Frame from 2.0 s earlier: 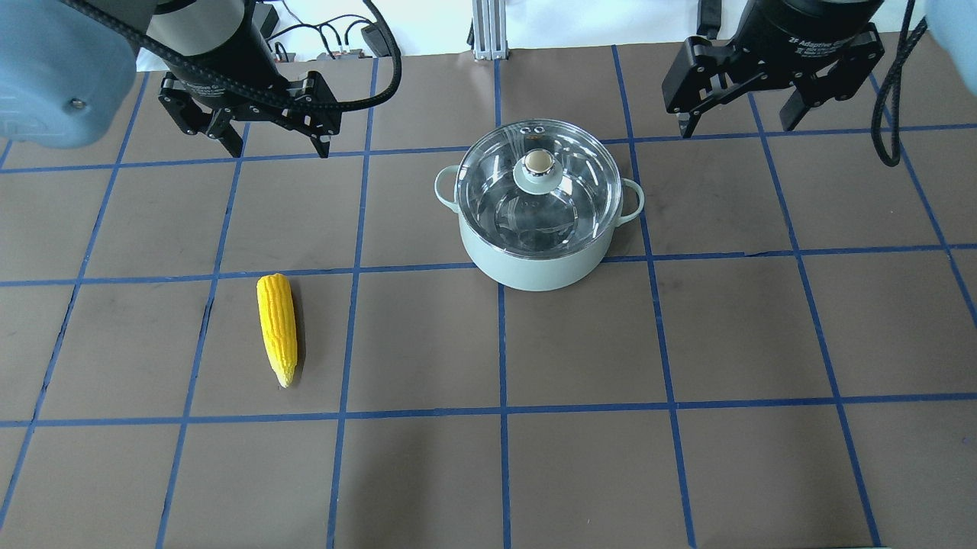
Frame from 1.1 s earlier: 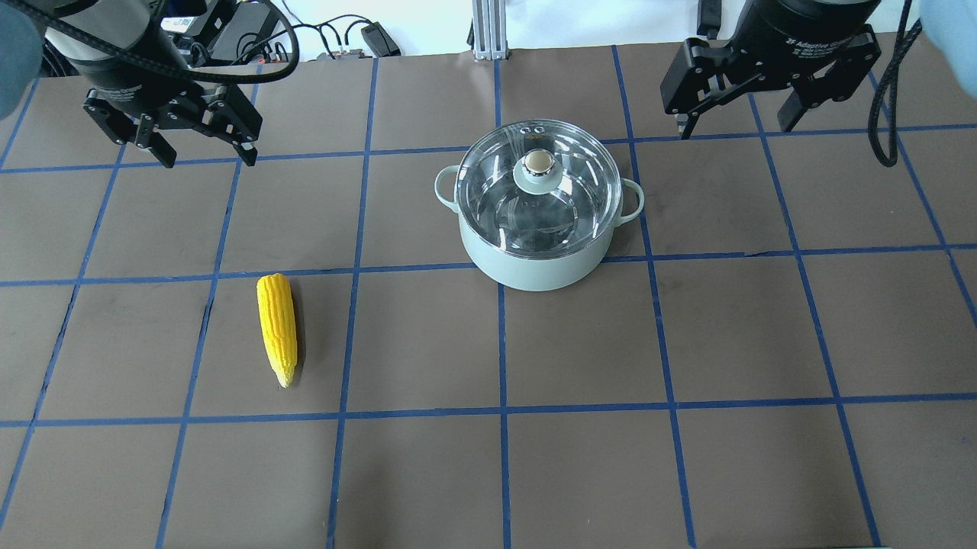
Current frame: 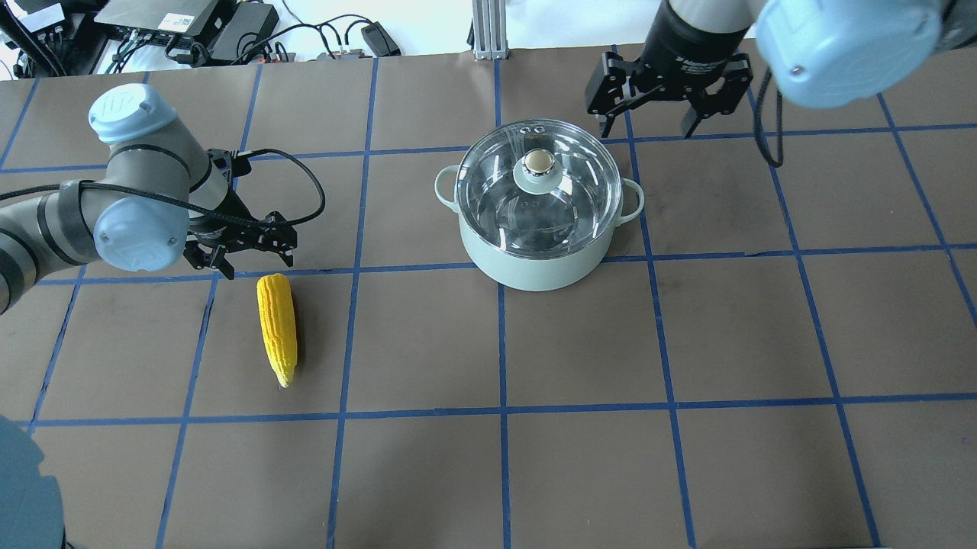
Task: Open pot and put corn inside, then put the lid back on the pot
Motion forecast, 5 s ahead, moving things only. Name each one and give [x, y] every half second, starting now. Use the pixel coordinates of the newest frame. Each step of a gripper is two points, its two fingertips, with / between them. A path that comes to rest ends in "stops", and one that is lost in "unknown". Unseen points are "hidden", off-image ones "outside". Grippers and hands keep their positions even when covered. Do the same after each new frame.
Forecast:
yellow corn cob: [278, 328] [278, 328] [279, 329] [281, 331] [281, 330] [237, 315] [201, 264] [211, 231] [261, 171] [341, 160] [425, 157]
glass pot lid with knob: [539, 188] [539, 188] [539, 188] [539, 188] [539, 188] [539, 188] [539, 187] [547, 180] [610, 177] [658, 182] [704, 189]
robot's left gripper: [233, 271]/[287, 259] [258, 292]/[308, 277] [259, 302]/[309, 286] [268, 305]/[303, 293] [272, 305]/[292, 298] [231, 293]/[253, 289] [200, 231]/[225, 228] [213, 199]/[238, 197] [259, 135]/[285, 135] [349, 103]/[375, 103] [450, 121]/[474, 119]
robot's right gripper: [612, 133]/[688, 133] [514, 139]/[577, 139] [510, 146]/[567, 145] [524, 152]/[553, 152] [525, 153]/[552, 153] [516, 155]/[563, 155] [522, 166]/[560, 166] [528, 151]/[561, 150] [584, 140]/[625, 137] [690, 153]/[736, 148] [715, 159]/[761, 154]

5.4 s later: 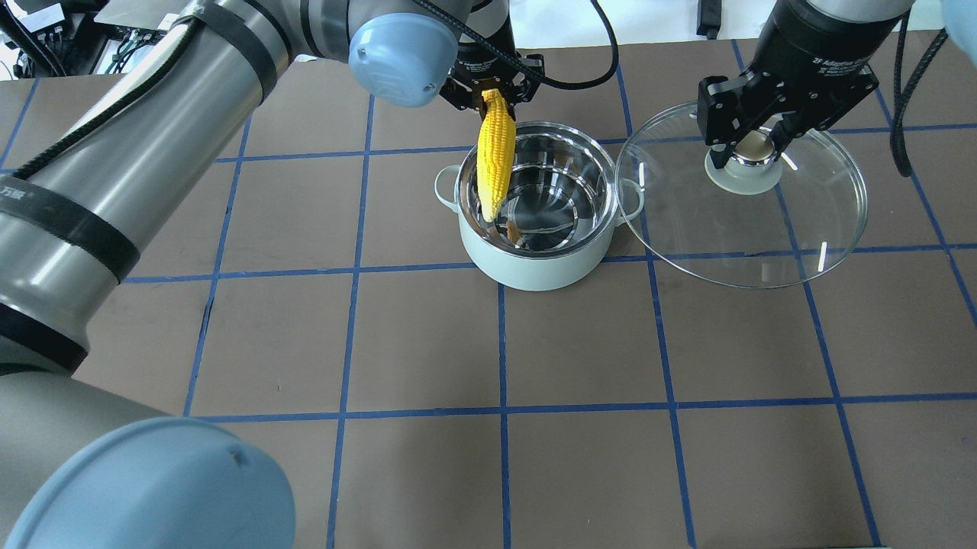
yellow corn cob: [495, 154] [516, 161] [537, 169] [548, 175] [525, 209] stops
glass pot lid with knob: [742, 194] [741, 193] [741, 192] [739, 192] [738, 192] [717, 177] [597, 165] [554, 174] [532, 185] [537, 188] [539, 189]
robot's left gripper: [495, 118]/[517, 115] [518, 134]/[540, 131] [526, 138]/[547, 134] [536, 140]/[567, 133] [528, 132]/[572, 122] [476, 88]/[535, 73] [342, 72]/[408, 49] [236, 94]/[312, 73] [228, 148]/[307, 131] [229, 155]/[308, 138] [223, 159]/[303, 144]
robot's right gripper: [717, 159]/[763, 153] [717, 158]/[763, 151] [716, 156]/[762, 150] [715, 158]/[761, 151] [714, 159]/[759, 152] [701, 149]/[745, 144] [596, 131]/[634, 131] [517, 153]/[551, 154] [518, 163]/[551, 164] [522, 165]/[555, 165] [529, 166]/[561, 166]

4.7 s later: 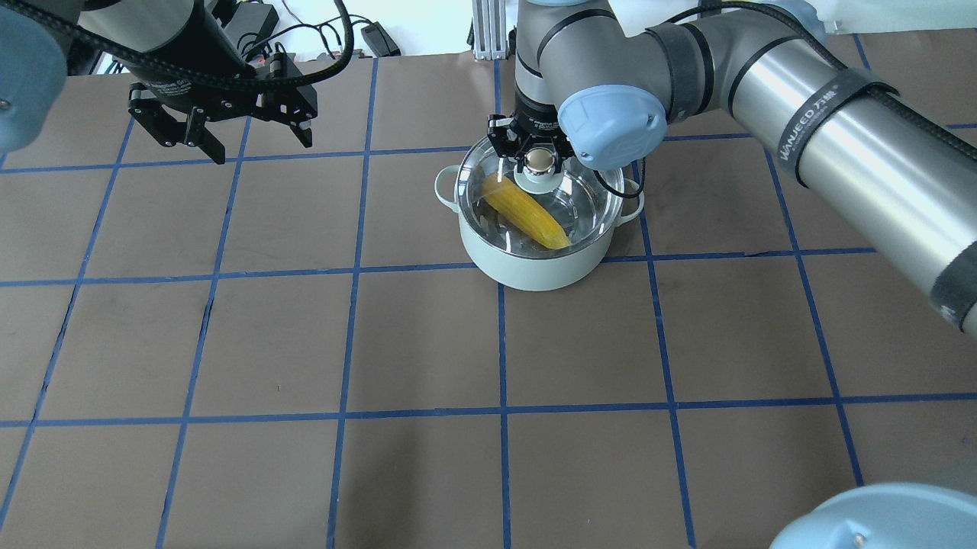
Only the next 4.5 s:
robot's right gripper: [525, 166]/[557, 166] [529, 166]/[562, 167] [528, 165]/[560, 165] [526, 163]/[558, 164] [526, 164]/[558, 164] [525, 162]/[558, 163] [524, 161]/[558, 162] [512, 147]/[574, 149] [538, 154]/[615, 155] [621, 167]/[709, 160]

